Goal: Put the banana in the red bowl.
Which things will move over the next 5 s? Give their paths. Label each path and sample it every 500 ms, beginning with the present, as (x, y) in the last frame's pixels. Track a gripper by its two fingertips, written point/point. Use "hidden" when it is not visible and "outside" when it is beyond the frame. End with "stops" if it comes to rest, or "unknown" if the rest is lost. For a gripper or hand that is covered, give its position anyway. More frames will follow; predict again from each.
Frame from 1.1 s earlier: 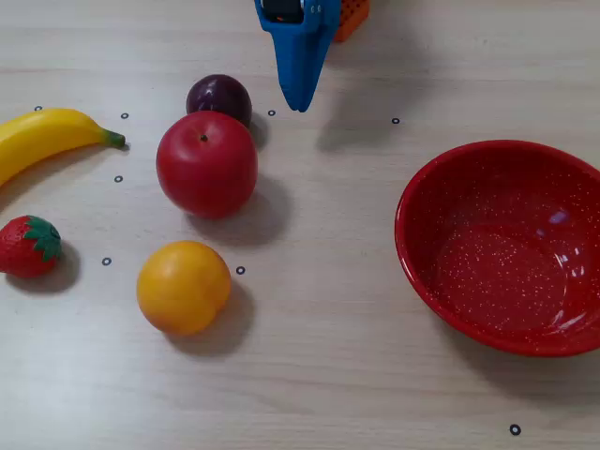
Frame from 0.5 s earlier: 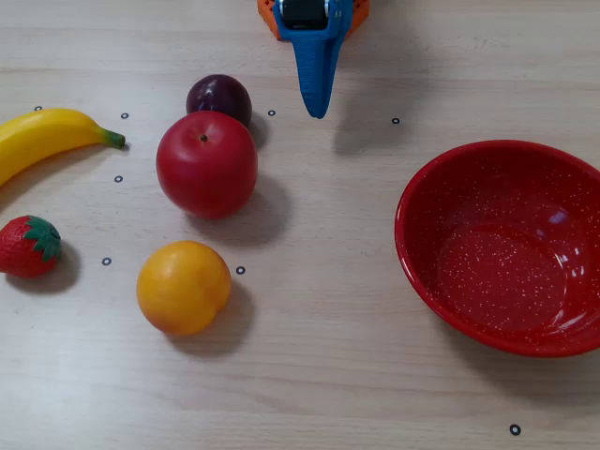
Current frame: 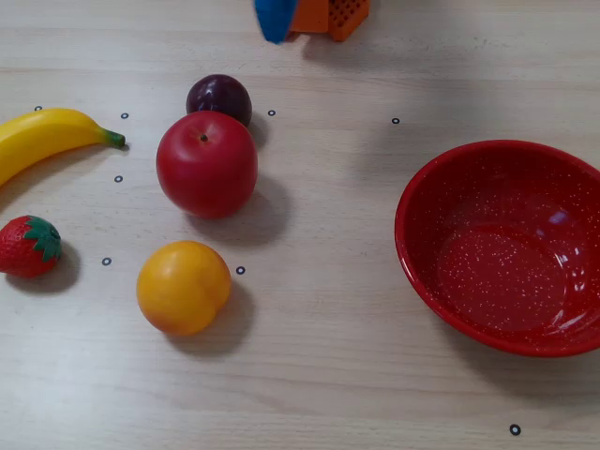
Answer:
yellow banana: (34, 143) (34, 143) (34, 143) (34, 143) (30, 139) (27, 135) (24, 118) (19, 48) (111, 10) (330, 65) (486, 173)
blue robot gripper: (269, 39)/(277, 42) (107, 61)/(113, 65) (41, 74)/(50, 91) (0, 84)/(13, 119) (6, 101)/(17, 137) (12, 118)/(22, 156) (18, 117)/(26, 155) (24, 44)/(31, 79) (131, 0)/(154, 22) (349, 38)/(402, 54) (475, 122)/(537, 162)

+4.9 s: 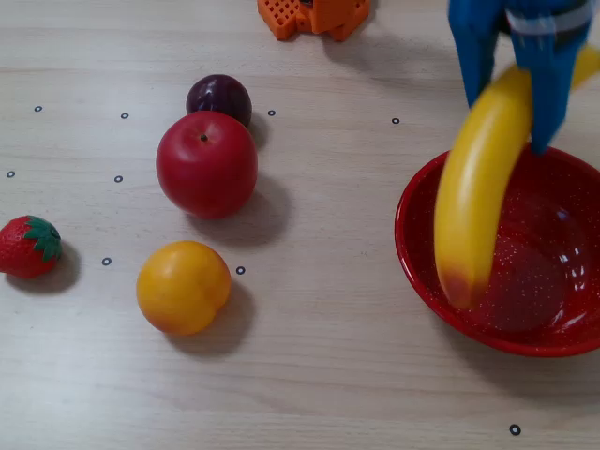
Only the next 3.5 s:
yellow banana: (487, 165) (479, 204) (518, 262) stops
blue robot gripper: (475, 113)/(539, 152) (472, 157)/(527, 202) (481, 82)/(562, 98) (418, 75)/(470, 85) (355, 67)/(378, 72) (314, 72)/(320, 74) (305, 94)/(312, 96) (297, 116)/(305, 118)

